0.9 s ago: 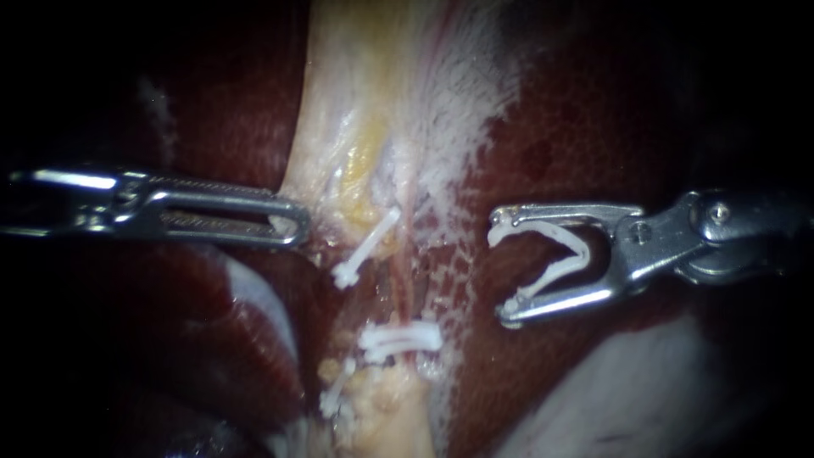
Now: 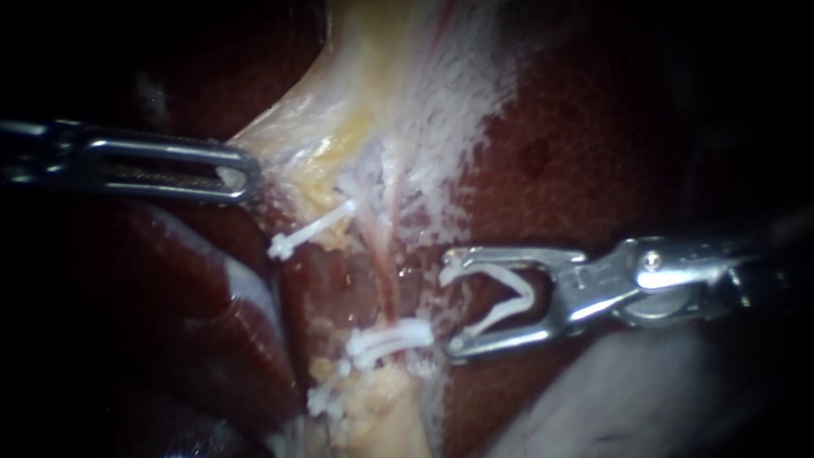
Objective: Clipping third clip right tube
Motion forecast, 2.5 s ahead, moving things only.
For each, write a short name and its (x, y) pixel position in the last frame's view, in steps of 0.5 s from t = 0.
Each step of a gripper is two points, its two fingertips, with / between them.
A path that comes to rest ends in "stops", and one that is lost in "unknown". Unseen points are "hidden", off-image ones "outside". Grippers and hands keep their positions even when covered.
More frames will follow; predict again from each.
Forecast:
white V-shaped surgical clip: (493, 296) (455, 303) (417, 310) (387, 315) stops
closed white surgical clip: (312, 230) (310, 237) (308, 243) (307, 248) stops
left gripper: (257, 173)/(256, 184) (254, 182)/(252, 193) (251, 190)/(249, 202) (248, 197)/(247, 209) stops
right gripper: (446, 257)/(449, 352) (411, 266)/(411, 357) (376, 275)/(373, 361) (347, 283)/(343, 363) (348, 290)/(346, 349) (345, 312)/(341, 331)

